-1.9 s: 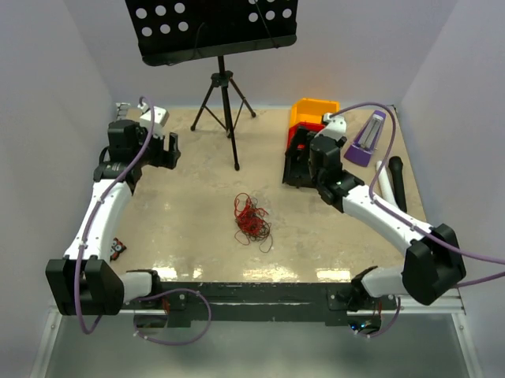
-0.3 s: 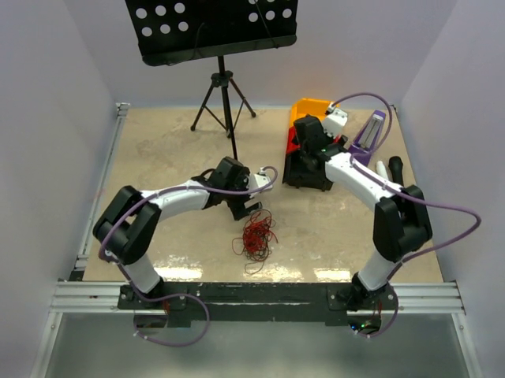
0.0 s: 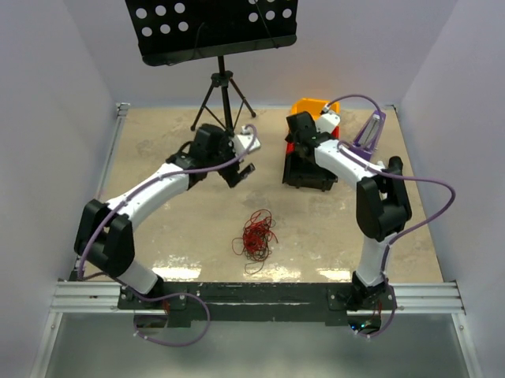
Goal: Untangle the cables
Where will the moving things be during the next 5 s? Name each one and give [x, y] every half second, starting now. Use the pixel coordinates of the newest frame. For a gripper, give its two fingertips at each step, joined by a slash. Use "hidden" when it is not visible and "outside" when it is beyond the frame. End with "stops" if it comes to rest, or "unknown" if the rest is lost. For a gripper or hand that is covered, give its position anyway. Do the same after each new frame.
yellow, red and black bin tray: [312, 145] [312, 145] [308, 147] [302, 165] [303, 183] [271, 199] [271, 214] [249, 210] [254, 188] stops
red cable: [256, 234] [256, 234] [256, 234] [256, 234] [256, 234] [247, 245] [242, 253] [236, 258] stops
brown and black cable tangle: [256, 244] [256, 244] [256, 244] [256, 244] [256, 244] [246, 252] [242, 260] [238, 264] stops
robot's left gripper: [233, 154]/[246, 177] [221, 148]/[236, 172] [216, 148]/[232, 173] [215, 150]/[231, 175] [216, 151]/[232, 175] [216, 152]/[232, 176] [215, 158]/[230, 182] [214, 159]/[230, 183] [212, 173]/[226, 197] [220, 219]/[223, 244] [225, 216]/[227, 238]
robot's right gripper: [298, 139]/[318, 153] [302, 144]/[316, 157] [313, 154]/[317, 158] [306, 177]/[309, 180] [308, 195]/[311, 198] [278, 217]/[283, 219] [282, 229]/[286, 231] [261, 214]/[266, 215] [263, 190]/[278, 191] [250, 217]/[264, 214] [249, 228]/[261, 225]

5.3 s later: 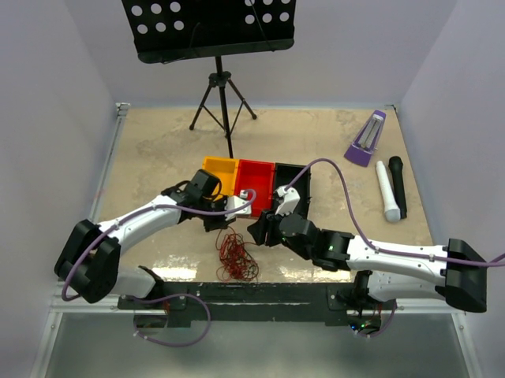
red cable: [235, 255] [235, 254] [235, 254] [235, 254] [236, 252] [242, 247] [246, 241] [253, 236] [253, 228] [245, 221] [242, 221]
brown and black cable tangle: [238, 261] [237, 261] [237, 261] [237, 261] [238, 260] [242, 257] [243, 253] [249, 250] [249, 244] [240, 241] [236, 241]
robot's left gripper: [227, 224]/[227, 228] [230, 207]/[231, 220] [225, 219]/[226, 234] [221, 209]/[224, 228] [225, 202]/[229, 227] [234, 208]/[237, 233] [241, 213]/[241, 237] [244, 210]/[245, 233] [231, 203]/[235, 227] [221, 195]/[224, 228] [238, 212]/[234, 245]
robot's right gripper: [248, 228]/[259, 224] [246, 227]/[259, 222] [235, 244]/[244, 237] [237, 255]/[243, 251] [243, 243]/[243, 243] [246, 234]/[246, 234] [248, 221]/[248, 221] [254, 198]/[254, 198] [255, 188]/[255, 188] [242, 187]/[242, 187] [238, 184]/[238, 184]

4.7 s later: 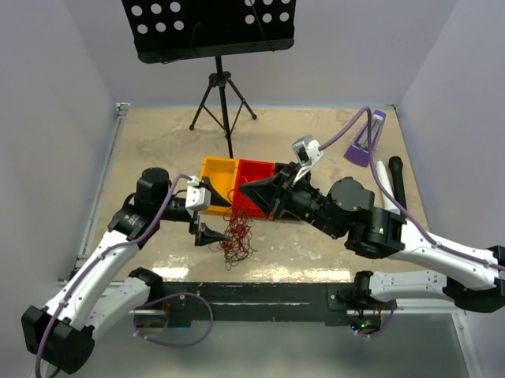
red cable: [241, 220] [241, 221] [239, 218] [248, 216] [250, 211] [249, 205] [240, 217] [225, 212] [221, 207] [209, 201] [211, 187]
brown and black cable tangle: [236, 242] [235, 239] [233, 236] [245, 240] [248, 240] [249, 233] [243, 240] [229, 240] [224, 239] [226, 237] [221, 234]
robot's left gripper: [231, 206]/[230, 238] [243, 213]/[238, 245] [246, 215]/[244, 239] [244, 219]/[244, 232] [241, 224]/[240, 238] [229, 190]/[234, 226] [239, 188]/[243, 221] [243, 198]/[243, 228] [242, 208]/[243, 216] [241, 210]/[242, 217] [239, 212]/[240, 219]
robot's right gripper: [240, 185]/[240, 185] [233, 184]/[233, 184] [233, 181]/[233, 181] [245, 164]/[245, 164] [257, 144]/[257, 144] [250, 155]/[250, 155] [235, 164]/[235, 164] [213, 166]/[213, 166] [218, 149]/[218, 149] [225, 150]/[225, 150] [231, 146]/[231, 146]

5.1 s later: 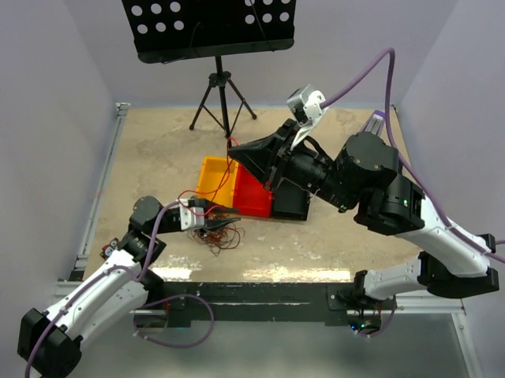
red cable: [213, 183] [238, 158] [264, 134] [274, 146] [251, 190] [256, 215] [255, 222] [261, 200] [269, 160] [257, 138] [248, 141]
brown and black cable tangle: [219, 234] [225, 234] [232, 234] [235, 235] [236, 235] stops
robot's left gripper: [239, 212]/[240, 219] [232, 193]/[239, 224] [232, 196]/[239, 226] [239, 208]/[239, 210] [239, 209]/[239, 210] [230, 190]/[230, 190] [228, 186]/[228, 186] [220, 166]/[231, 204] [231, 198]/[237, 229] [225, 199]/[232, 231] [220, 196]/[229, 228]
robot's right gripper: [233, 144]/[233, 144] [338, 94]/[338, 94] [293, 87]/[293, 87] [316, 96]/[316, 96] [252, 158]/[264, 150] [235, 204]/[253, 190] [224, 208]/[235, 200] [244, 182]/[244, 182] [259, 141]/[259, 141] [251, 109]/[251, 109] [246, 119]/[246, 119]

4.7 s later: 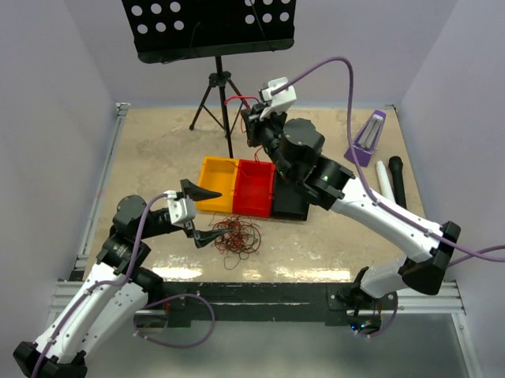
red cable: [247, 137] [249, 145] [249, 155] [250, 165] [251, 175] [250, 179] [248, 182] stops
robot's left gripper: [221, 195]/[230, 228] [220, 196]/[229, 228] [219, 194]/[228, 227] [219, 193]/[228, 226] [219, 192]/[228, 226] [219, 191]/[229, 225] [220, 191]/[229, 225] [218, 188]/[228, 222] [201, 167]/[219, 202] [198, 164]/[218, 195] [197, 162]/[217, 193]
robot's right gripper: [245, 109]/[245, 109] [244, 119]/[244, 119] [236, 134]/[236, 134] [249, 170]/[249, 170] [244, 173]/[244, 173] [244, 183]/[250, 183] [241, 176]/[254, 175] [221, 166]/[238, 164] [215, 184]/[230, 176] [217, 186]/[228, 176] [219, 192]/[226, 184]

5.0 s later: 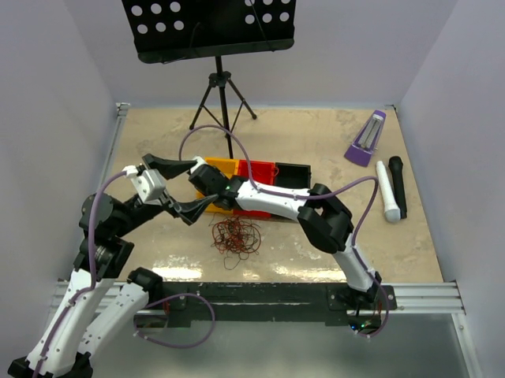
robot's left gripper: [197, 162]/[217, 193] [196, 160]/[217, 191] [193, 157]/[215, 187] [181, 147]/[207, 174] stops
robot's right gripper: [219, 192]/[226, 185] [227, 181]/[227, 181] [218, 187]/[227, 176] [220, 191]/[227, 180] [222, 193]/[228, 181] [220, 193]/[227, 181] [226, 199]/[231, 190] [229, 190]/[229, 190] [235, 171]/[235, 171] [256, 183]/[256, 183] [255, 185]/[255, 185]

